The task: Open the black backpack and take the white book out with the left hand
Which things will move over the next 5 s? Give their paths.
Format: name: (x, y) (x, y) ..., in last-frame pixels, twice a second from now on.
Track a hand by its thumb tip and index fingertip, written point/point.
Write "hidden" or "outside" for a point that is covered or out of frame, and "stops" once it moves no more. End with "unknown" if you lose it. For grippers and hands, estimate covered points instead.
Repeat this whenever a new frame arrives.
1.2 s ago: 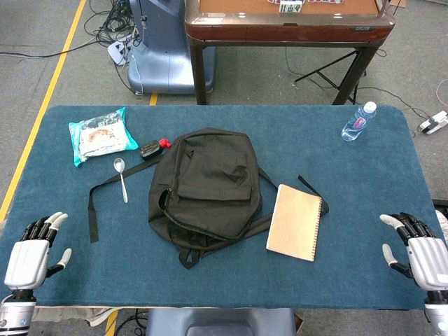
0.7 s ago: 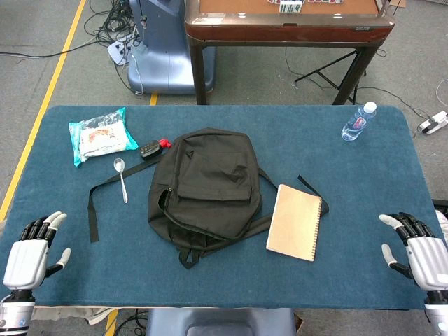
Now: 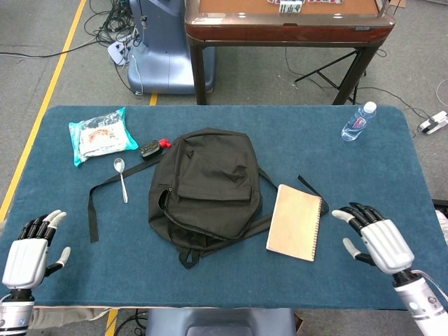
left robot hand: (68, 248)/(65, 213) (67, 248)/(65, 213) (67, 248)/(65, 213) (66, 247)/(64, 212) (70, 242)/(69, 208) (118, 231)/(124, 205) (175, 231)/(187, 215) (192, 229)/(206, 214) (193, 225)/(209, 206) (196, 222)/(212, 204) (203, 224)/(220, 205)
right robot hand: (345, 240)/(333, 213) (284, 243)/(262, 214) (249, 235)/(226, 208) (226, 229)/(206, 207) (220, 215)/(214, 205) (221, 182)/(220, 166) (226, 174)/(227, 156) (229, 176)/(231, 158) stops

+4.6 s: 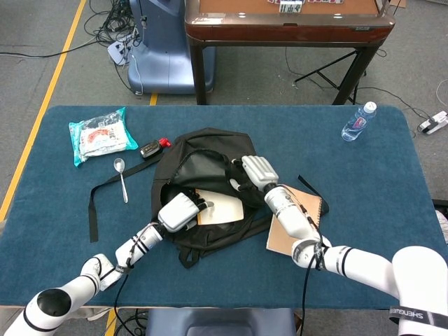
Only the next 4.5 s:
white book with yellow spine: (219, 205) (221, 205) (221, 203) (213, 200) (181, 192) (125, 156) (140, 159) (172, 176) (175, 186) (174, 188)
left robot hand: (197, 221)/(213, 204) (206, 225)/(223, 205) (204, 218)/(219, 200) (194, 214)/(205, 196) (163, 199)/(164, 188) (111, 188)/(109, 171) (128, 188)/(127, 172) (161, 197)/(165, 184) (156, 210)/(162, 177) (101, 216)/(100, 180)
right robot hand: (232, 180)/(233, 162) (232, 178)/(234, 160) (232, 177)/(234, 159) (235, 177)/(237, 159) (234, 183)/(236, 165) (230, 204)/(219, 184) (253, 206)/(239, 182) (281, 201)/(267, 174) (302, 198)/(291, 169) (331, 201)/(323, 179)

